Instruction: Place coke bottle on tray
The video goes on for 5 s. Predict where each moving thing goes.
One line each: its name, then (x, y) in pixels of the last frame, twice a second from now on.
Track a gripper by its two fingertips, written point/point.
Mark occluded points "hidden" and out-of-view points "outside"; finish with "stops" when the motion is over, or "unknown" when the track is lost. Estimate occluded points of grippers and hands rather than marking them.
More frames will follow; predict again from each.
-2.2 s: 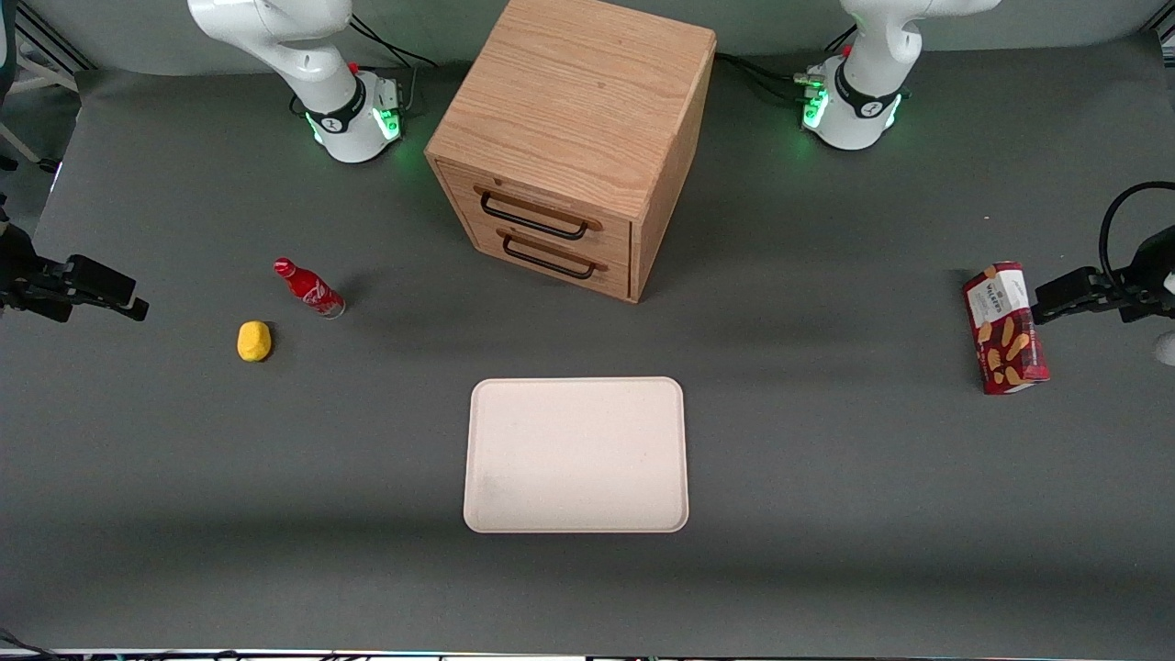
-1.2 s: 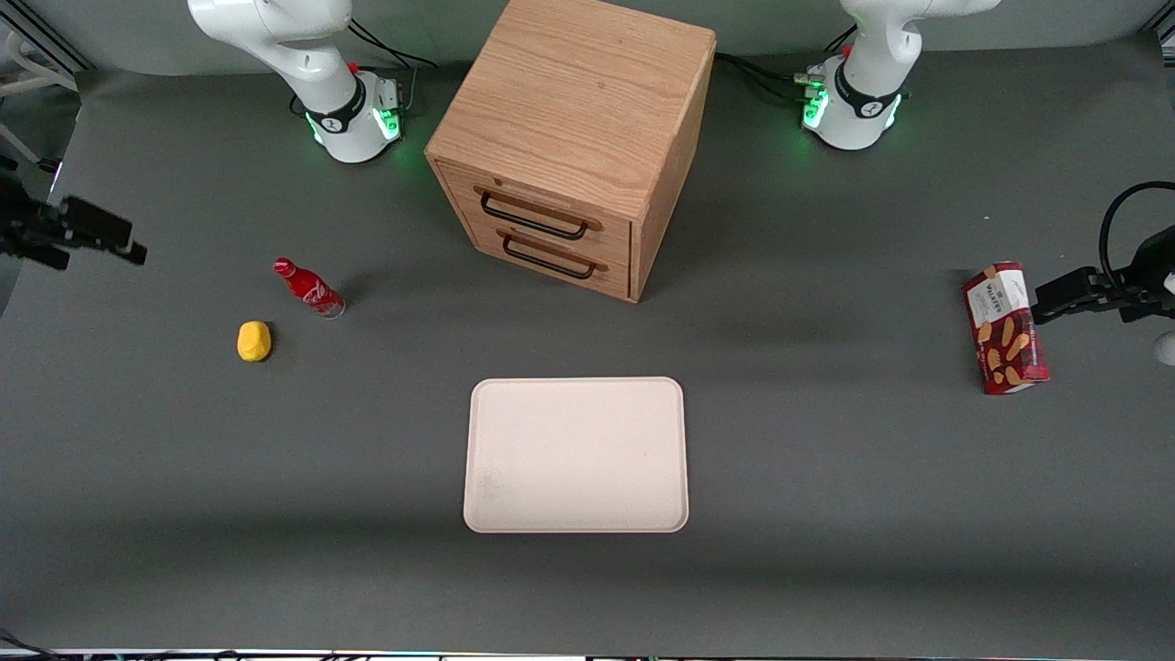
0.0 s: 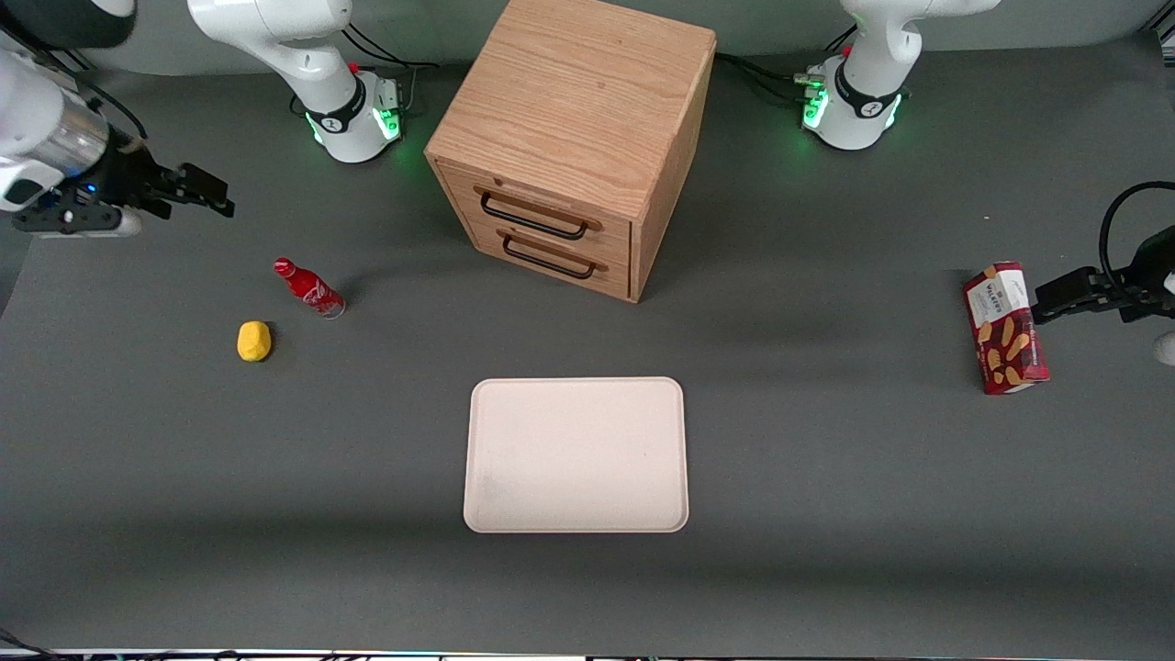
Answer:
red coke bottle: (312, 290) (312, 290) (312, 290) (312, 290) (312, 290) (314, 287) (279, 286) (218, 260) (282, 301) (352, 346) (440, 392)
gripper: (173, 214)/(230, 212) (219, 250)/(272, 252) (254, 266)/(303, 267) (263, 273)/(311, 274) (277, 274)/(304, 274) (283, 269)/(299, 269) (239, 265)/(257, 265) (167, 230)/(189, 230) (154, 257)/(178, 256) (272, 332)/(296, 330) (406, 367)/(428, 370)

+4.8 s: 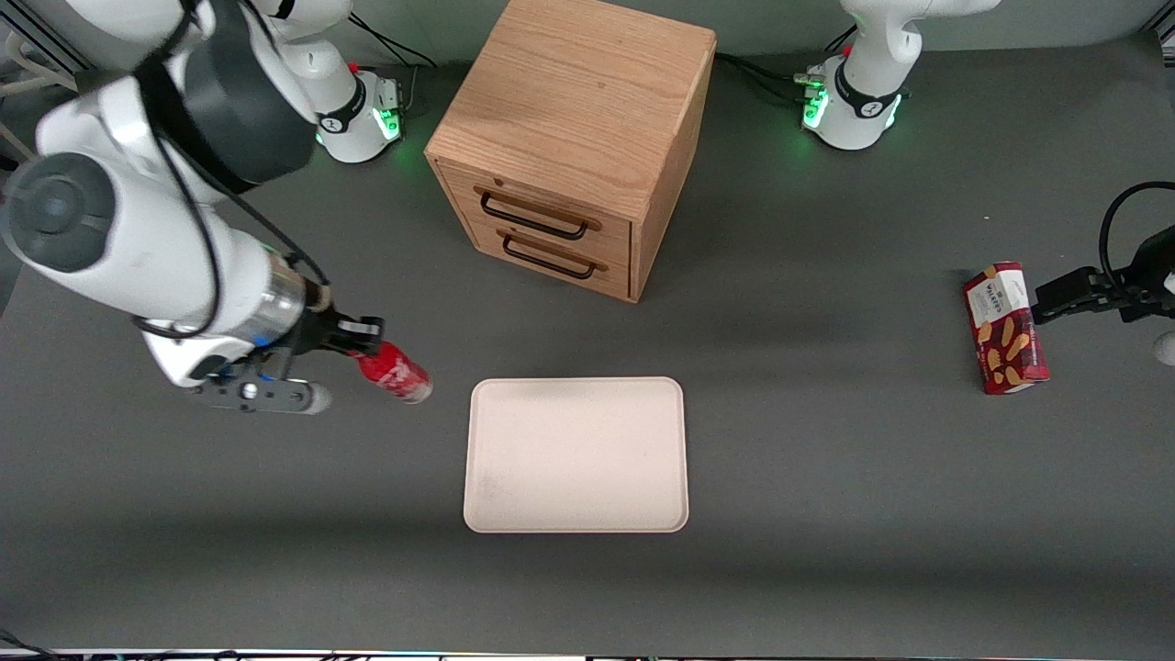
red coke bottle: (395, 373) (456, 415) (475, 442) (487, 458) stops
gripper: (358, 349)/(381, 350) (430, 399)/(450, 402) (444, 418)/(464, 422) (465, 439)/(484, 443) (470, 443)/(488, 447) (455, 441)/(498, 451) (390, 378)/(454, 393) (271, 277)/(346, 289) (101, 236)/(183, 235) (53, 259)/(132, 252) (53, 275)/(129, 266)

